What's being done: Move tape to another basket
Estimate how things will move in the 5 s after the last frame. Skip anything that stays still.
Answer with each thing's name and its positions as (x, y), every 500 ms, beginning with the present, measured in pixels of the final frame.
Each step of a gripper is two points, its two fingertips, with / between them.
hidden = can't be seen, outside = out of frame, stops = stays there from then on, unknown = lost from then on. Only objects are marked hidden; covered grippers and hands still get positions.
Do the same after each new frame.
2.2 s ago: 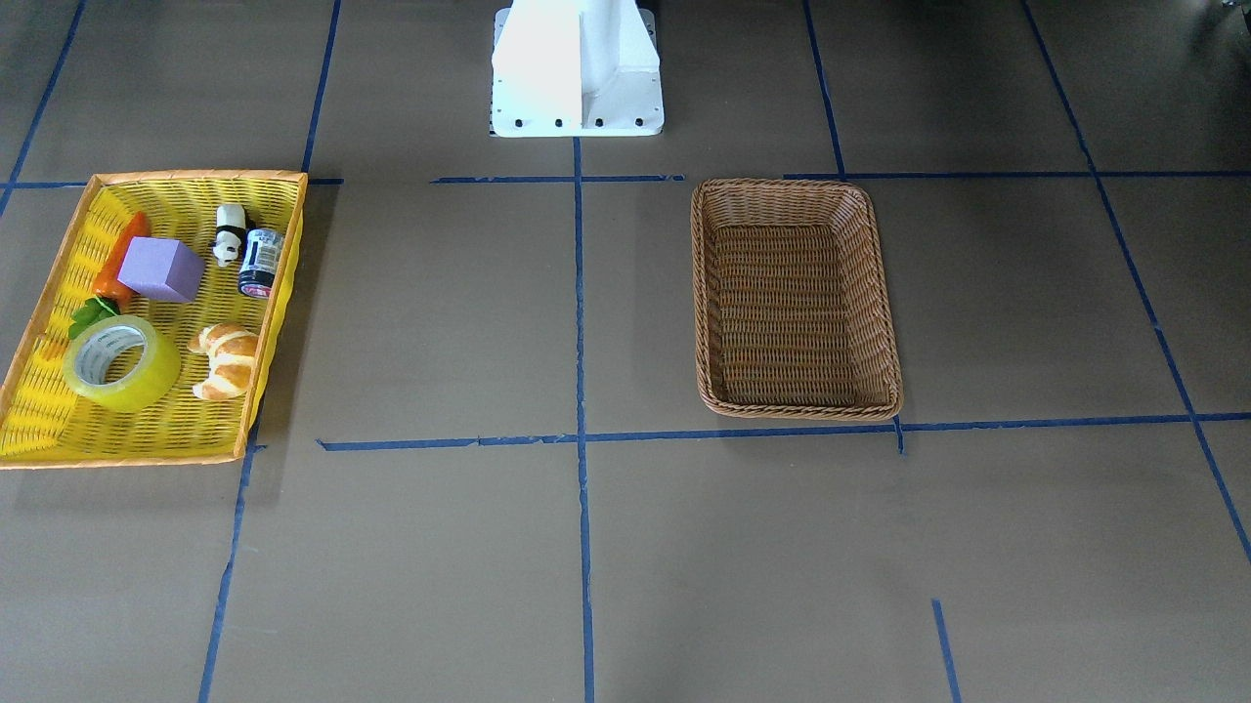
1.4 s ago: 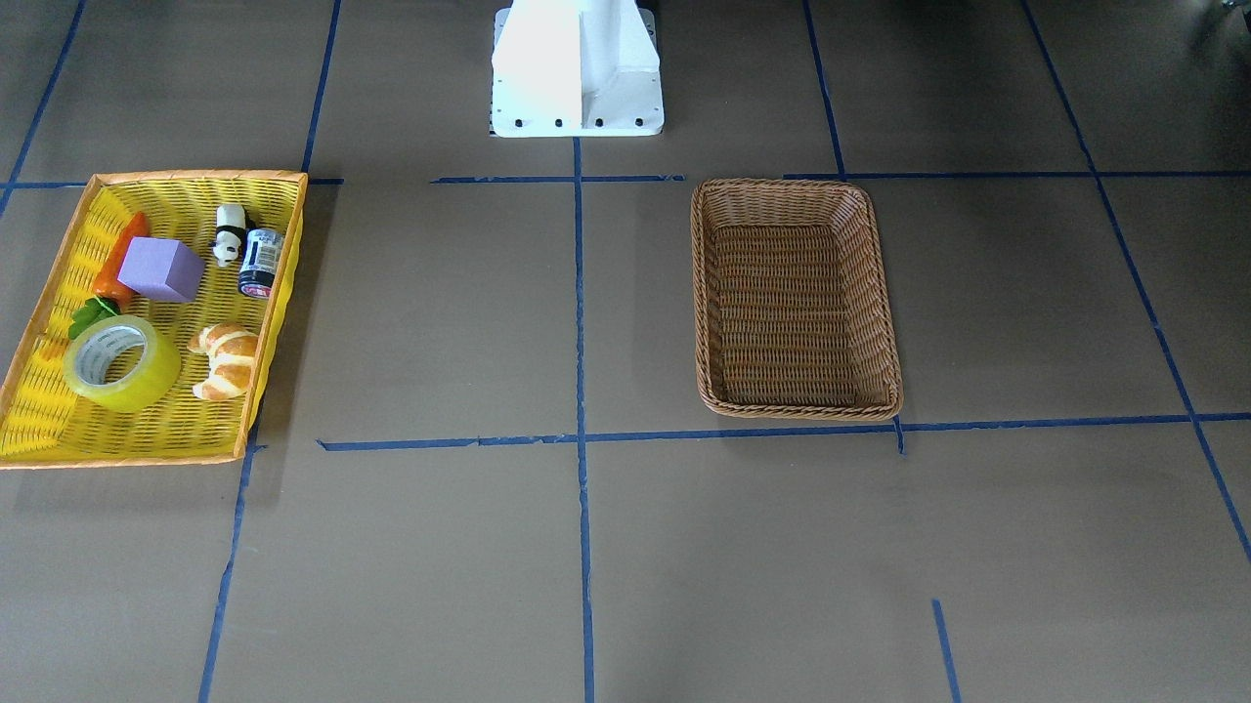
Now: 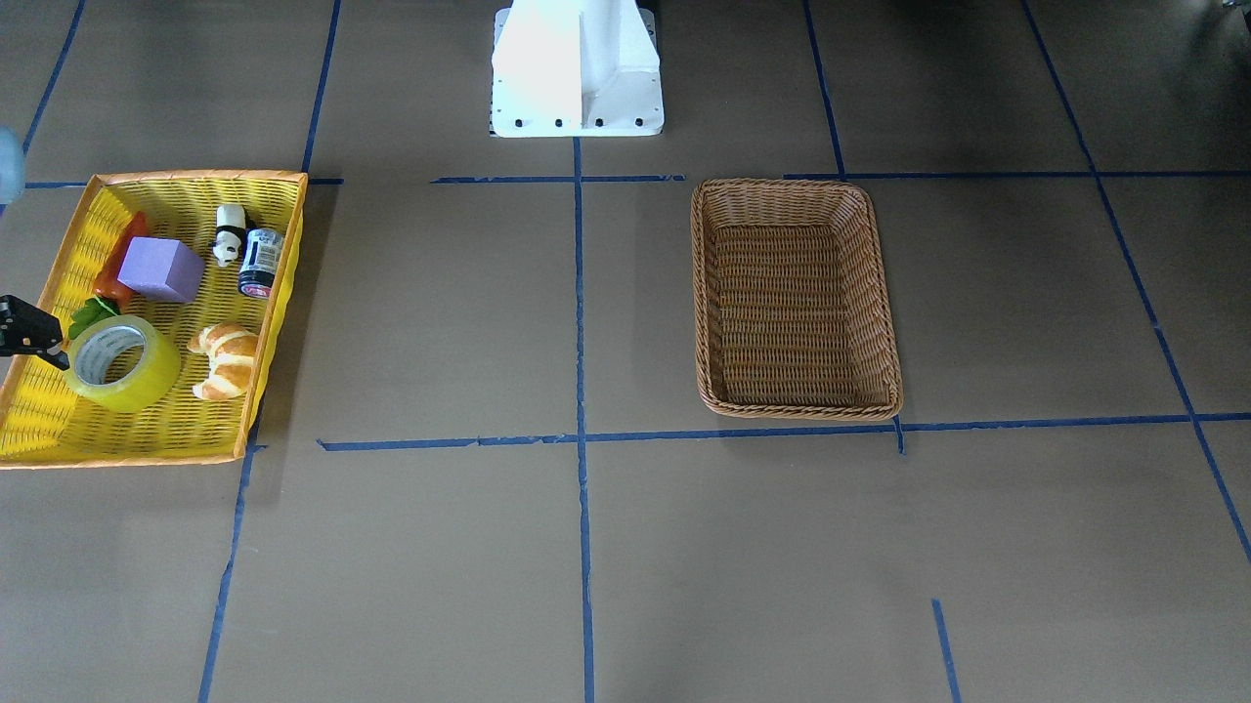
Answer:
yellow tape roll: (121, 363) (121, 363) (121, 363) (121, 363) (100, 365) (77, 368) (89, 358) (158, 328) (228, 298) (291, 250) (348, 187)
robot's left gripper: outside/(1236, 211) outside/(1236, 211) outside/(1236, 211) outside/(1236, 212) outside/(1236, 212) outside/(1236, 212) outside/(1237, 214) outside/(1234, 229) (1186, 263)/(1127, 244) (1028, 233)/(995, 202) (873, 149)/(850, 98)
robot's right gripper: (68, 363)/outside (93, 361)/(16, 396) (111, 357)/(40, 391) (122, 356)/(58, 387) (113, 367)/(80, 384) (72, 376)/(57, 382) (43, 381)/(27, 387) (93, 363)/(77, 367) (200, 333)/(187, 338) (302, 269)/(293, 277) (376, 191)/(370, 203)

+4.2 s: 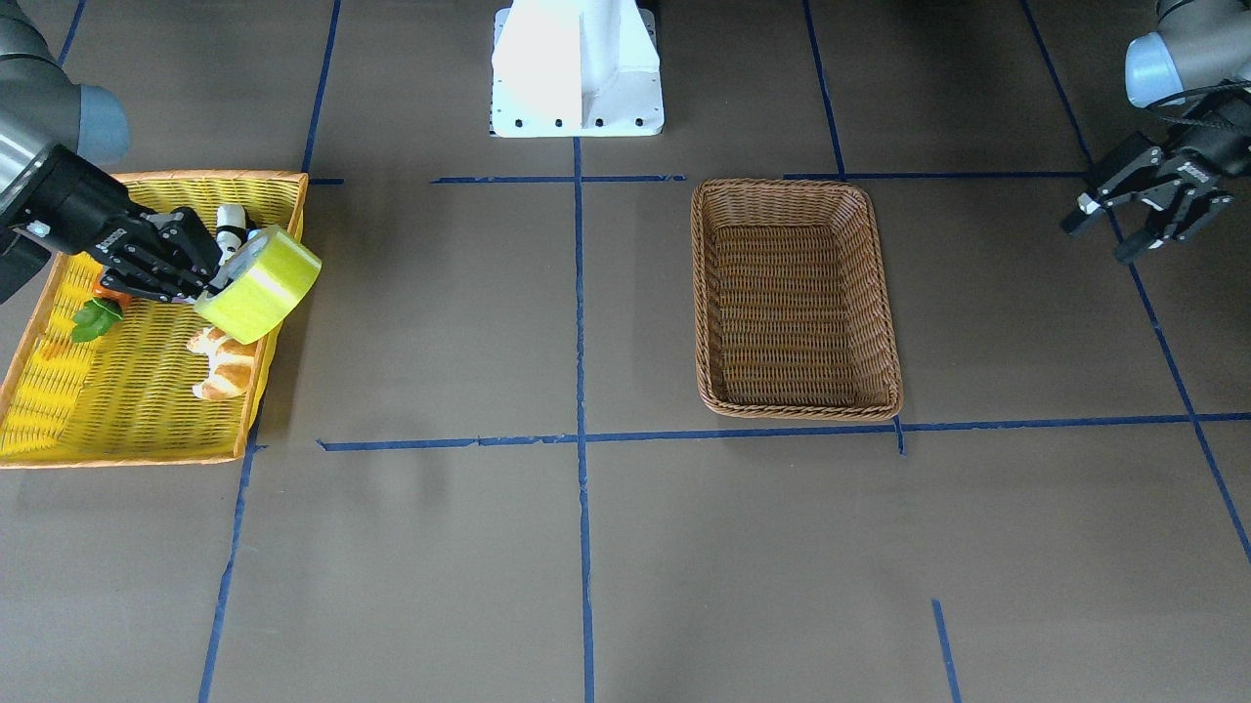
yellow tape roll: (258, 285) (316, 223) (374, 160) (428, 109) (478, 70) (529, 32) (546, 21) (555, 14) (559, 9) (563, 4) (573, 4)
robot's left gripper: (1105, 256)/(1059, 232) (963, 199)/(937, 161) (808, 118)/(786, 58) (667, 55)/outside (603, 18)/outside (572, 6)/outside outside outside outside outside outside
robot's right gripper: (246, 306)/(235, 312) (339, 236)/(332, 245) (401, 165)/(395, 178) (467, 108)/(463, 122) (511, 69)/(508, 85) (535, 55)/(532, 71) (553, 43)/(550, 58) (564, 36)/(561, 51) (565, 29)/(562, 47) outside/(545, 69) (535, 2)/(522, 80)

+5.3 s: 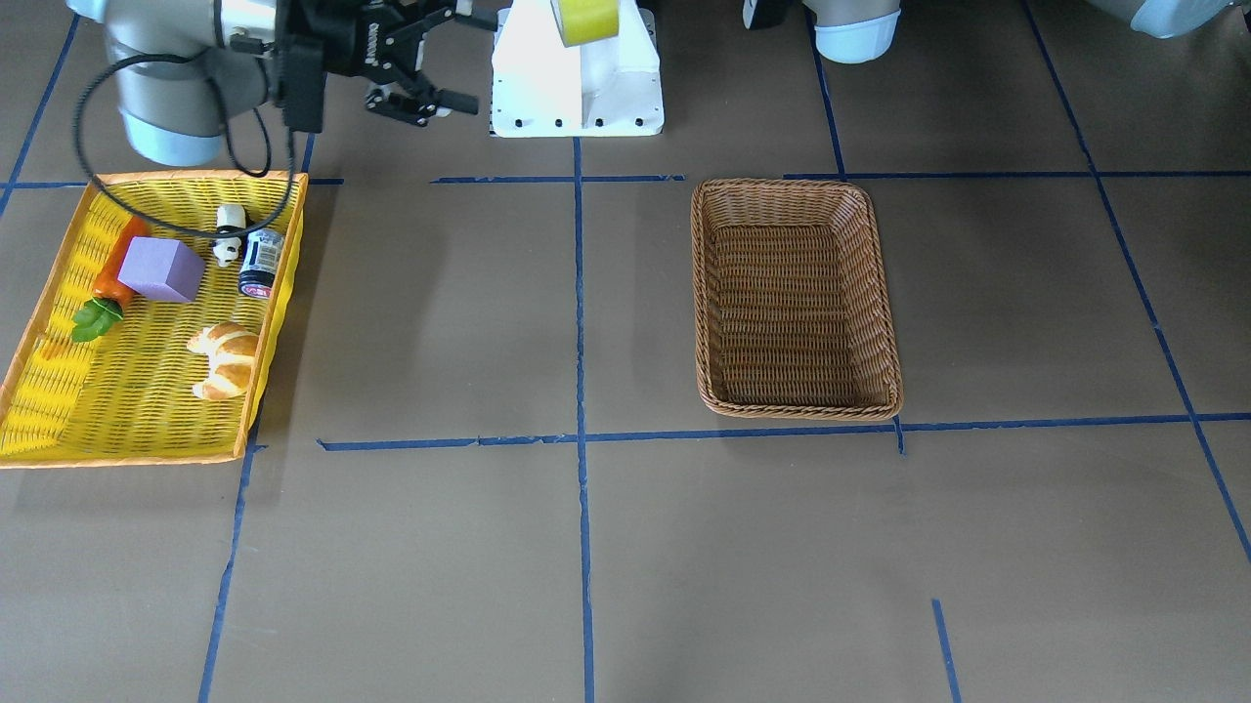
yellow tape roll: (584, 8) (643, 103) (702, 199) (739, 249) (768, 283) (798, 318) stops
robot's left gripper: outside (603, 115)/(597, 105) (682, 223)/(670, 219) (755, 272)/(741, 272) (774, 302)/(759, 304) (831, 293)/(765, 288) (1057, 298)/(980, 280) outside/(1229, 224) outside outside/(1249, 179) outside/(1240, 167)
robot's right gripper: (490, 41)/(468, 113) (382, 154)/(339, 200) (307, 261)/(243, 286) (150, 311)/(63, 338) outside outside outside stops

